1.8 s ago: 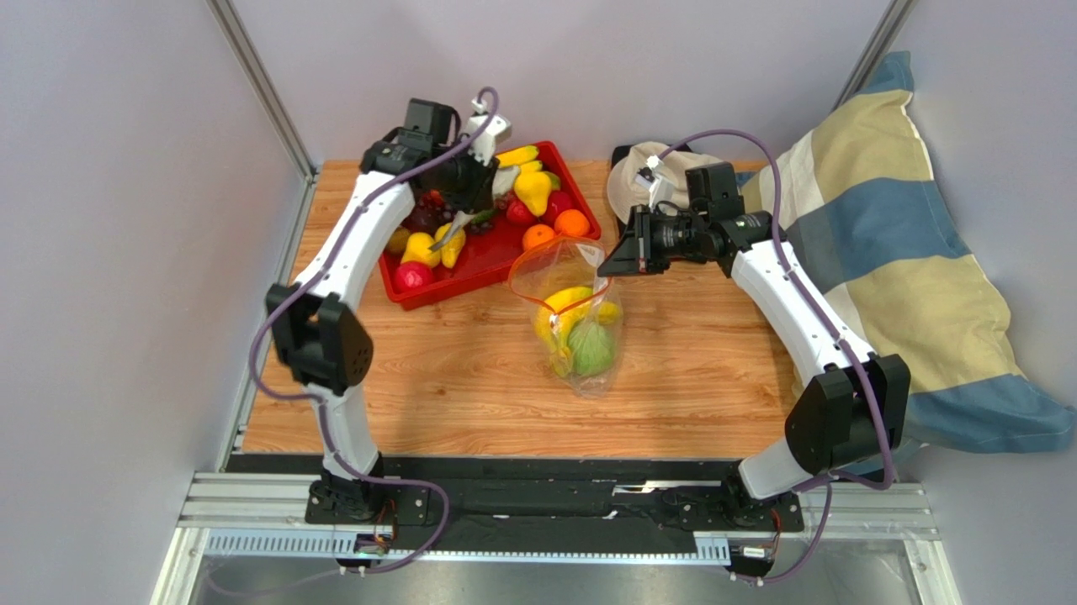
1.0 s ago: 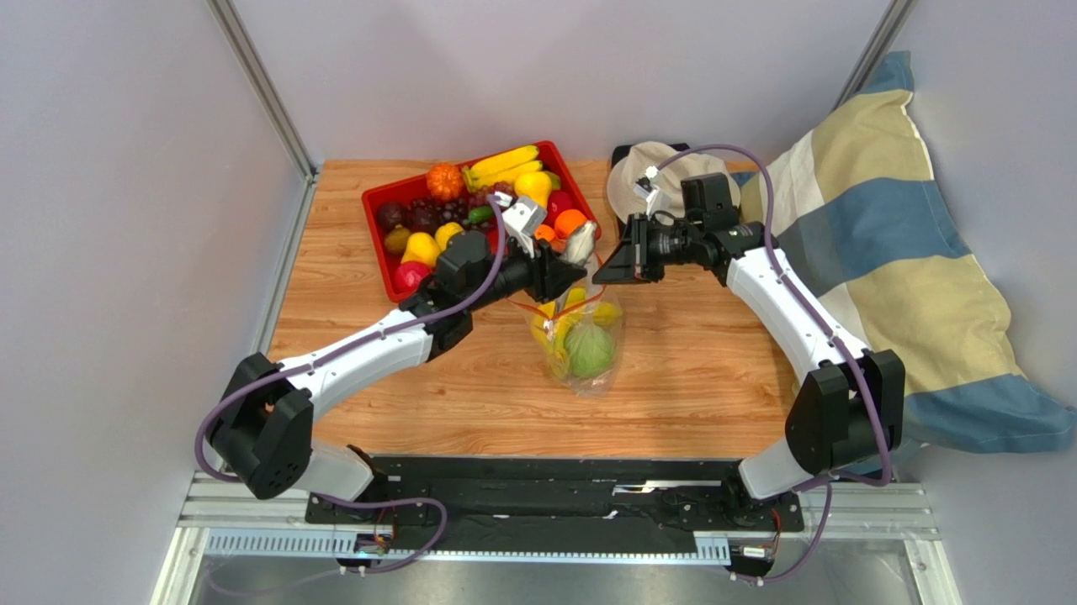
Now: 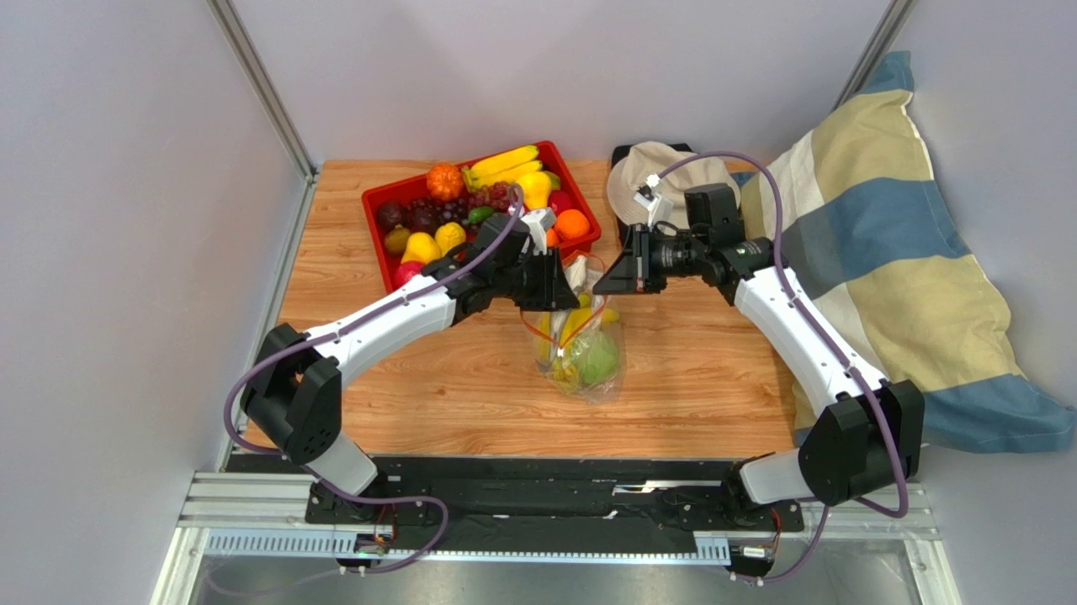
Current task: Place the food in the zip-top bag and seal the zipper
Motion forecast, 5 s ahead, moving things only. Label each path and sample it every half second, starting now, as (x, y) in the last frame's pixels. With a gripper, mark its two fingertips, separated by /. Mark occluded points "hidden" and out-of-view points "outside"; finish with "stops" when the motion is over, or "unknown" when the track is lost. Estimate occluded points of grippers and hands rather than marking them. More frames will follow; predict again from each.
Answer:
gray toy fish: (569, 304) (569, 310) (568, 313) (571, 314) (571, 313) (572, 311) (572, 311) (571, 320) (577, 323) stops
red apple: (412, 277) (412, 277) hidden (412, 277) hidden hidden (427, 259) (541, 289) (557, 314) (550, 314) (549, 313)
robot's left gripper: (567, 304)/(578, 304) (572, 317)/(582, 322) (545, 274)/(576, 275) (489, 245)/(525, 255) (407, 257)/(442, 262) (406, 269)/(439, 275) (415, 249)/(440, 253) (550, 247)/(568, 258) (543, 300)/(566, 321) (436, 207)/(462, 210) (436, 225)/(462, 228)

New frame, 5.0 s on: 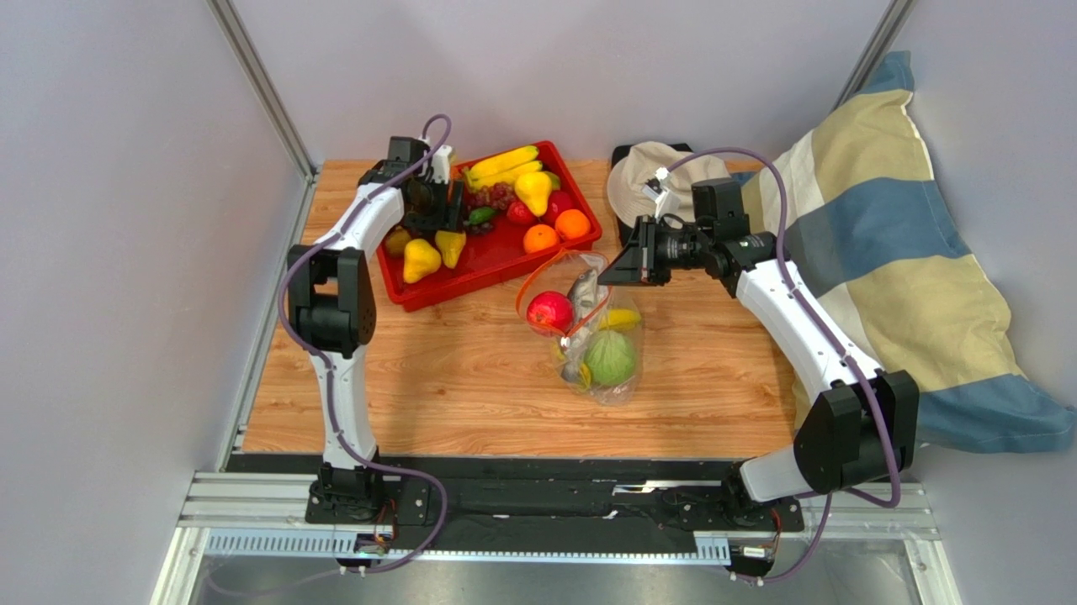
clear zip-top bag with orange zipper: (584, 323) (584, 323) (586, 323) (593, 325) (593, 327) (589, 326) (589, 330) (591, 336) (557, 336) (567, 357) (569, 361)
gray toy fish: (581, 323) (581, 323) (581, 323) (578, 326) (580, 329) (582, 328) (583, 332) (584, 340) (554, 366) (573, 375) (570, 369)
red apple: (549, 313) (549, 313) (550, 311) (553, 305) (552, 307) (548, 313) (547, 320) (549, 329) (536, 304) (528, 325) hidden
yellow pear: (451, 245) (459, 249) (499, 199) (561, 264) (586, 308) (586, 321) (588, 327) (589, 336) (569, 335) (573, 352) (582, 370)
yellow banana bunch: (594, 339) (594, 339) (596, 339) (605, 337) (606, 337) (604, 338) (603, 338) (603, 344) (534, 380) (551, 383) (552, 383)
green cabbage: (608, 358) (608, 358) (611, 358) (613, 359) (614, 359) (614, 358) (615, 360) (618, 363) (568, 362) (591, 366) (590, 372)
robot's left gripper: (436, 226)/(463, 230) (450, 235)/(473, 241) (481, 182)/(498, 187) (581, 268)/(595, 276) (575, 277)/(600, 296) (496, 247)/(512, 283) (520, 315)/(507, 359) (524, 334)/(522, 339) (558, 328)/(558, 328) (555, 366)/(555, 366) (563, 347)/(563, 347)
robot's right gripper: (599, 279)/(599, 279) (599, 278)/(599, 278) (600, 278)/(600, 278) (599, 277)/(599, 277) (598, 276)/(598, 276) (596, 280)/(596, 280) (595, 288)/(595, 288) (592, 296)/(592, 296) (564, 297)/(564, 297) (544, 333)/(544, 333) (538, 340)/(538, 340)

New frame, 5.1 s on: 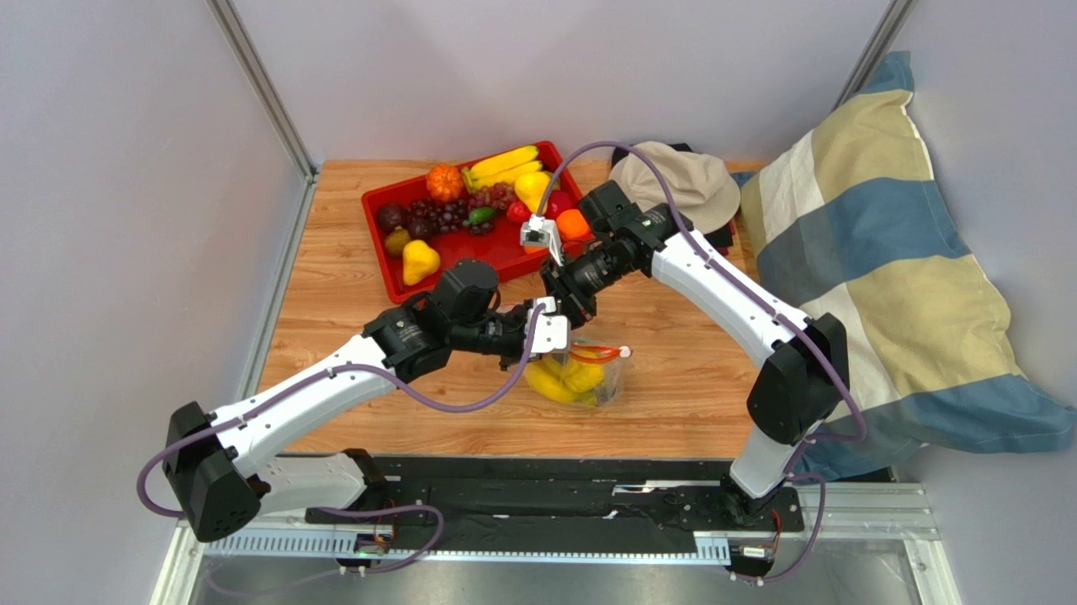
clear zip-top bag with orange zipper: (569, 361) (572, 365) (575, 356) (572, 352) (572, 343) (572, 344) (575, 340) (577, 334) (576, 333) (567, 340) (567, 341)
gray toy fish: (569, 368) (570, 365) (575, 354) (572, 351) (572, 341) stops
yellow pear: (584, 373) (587, 373) (592, 361) (593, 359) (597, 340) stops
yellow banana bunch: (552, 383) (552, 382) (554, 373) (554, 371) (565, 365) stops
robot's left gripper: (563, 347)/(563, 347) (564, 346)/(564, 346) (577, 328)/(577, 328) (577, 327)/(577, 327) (572, 324)/(572, 324) (567, 326)/(567, 326) (568, 322)/(568, 322) (573, 318)/(573, 318) (568, 309)/(571, 315) (614, 284)/(615, 310) (631, 316)/(628, 337)
robot's right gripper: (539, 339)/(540, 336) (589, 303)/(601, 278) (638, 381)/(656, 344) (625, 355)/(629, 347) (615, 332)/(616, 330) (619, 344)/(620, 342) (622, 355)/(627, 336) (620, 342)/(624, 332) stops

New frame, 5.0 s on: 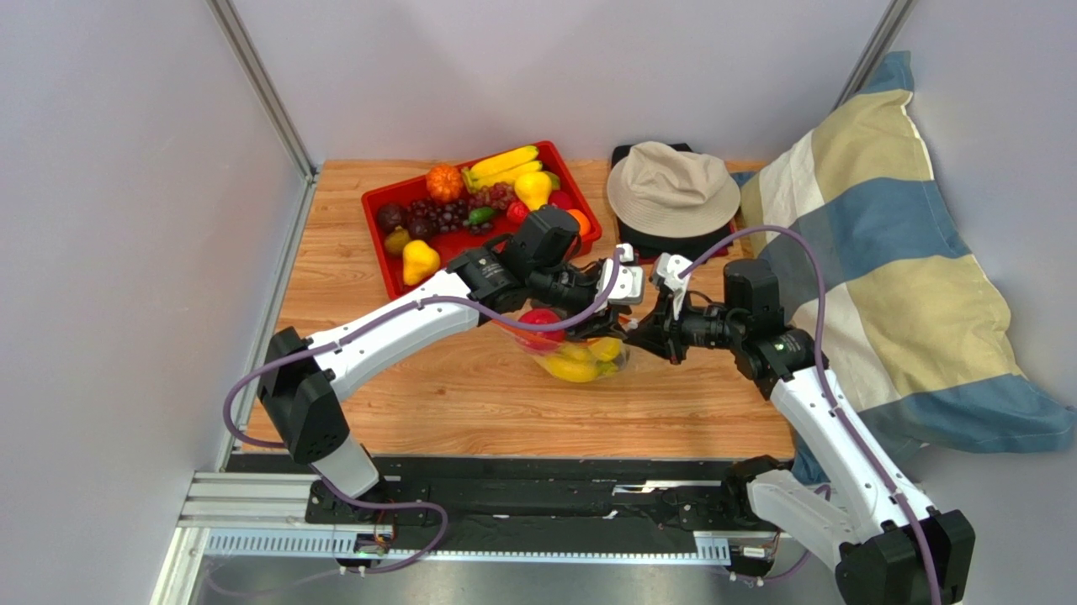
clear zip-top bag with orange zipper: (567, 341) (567, 341) (568, 339) (575, 339) (584, 336) (579, 333) (580, 336) (586, 340) (578, 357) (570, 383) (570, 355)
gray toy fish: (576, 339) (576, 339) (577, 338) (584, 336) (589, 331) (587, 329) (588, 333) (594, 338) (589, 354) (581, 381) (582, 354)
red apple: (540, 329) (540, 329) (542, 330) (548, 334) (550, 321) (550, 323) (551, 326) (556, 327) (550, 343) (540, 362) (542, 327)
yellow pear: (604, 344) (604, 344) (607, 340) (614, 335) (619, 331) (621, 325) (620, 334) (626, 339) (623, 352) (613, 372) (609, 339)
yellow banana bunch: (570, 363) (570, 363) (574, 362) (582, 360) (581, 352) (572, 353) (577, 357) (581, 360) (575, 379) (568, 410) (567, 369)
green cabbage: hidden hidden hidden (601, 350) (604, 345) (599, 346) (600, 350) (602, 355) (599, 374) (590, 413) (584, 393)
robot's left gripper: (631, 316)/(628, 337) (635, 320)/(634, 333) (631, 322)/(631, 323) (595, 314)/(595, 315) (552, 307)/(552, 308) (569, 302)/(569, 303) (571, 310)/(570, 311) (527, 306)/(527, 307) (491, 322)/(492, 323) (463, 321)/(473, 363) (434, 303)/(463, 335)
robot's right gripper: (622, 338)/(622, 338) (622, 338)/(622, 338) (623, 337)/(623, 337) (634, 328)/(634, 328) (646, 318)/(646, 318) (620, 321)/(636, 276) (592, 325)/(595, 303) (597, 318)/(597, 318) (595, 329)/(595, 329) (581, 346)/(581, 346) (577, 312)/(579, 305)

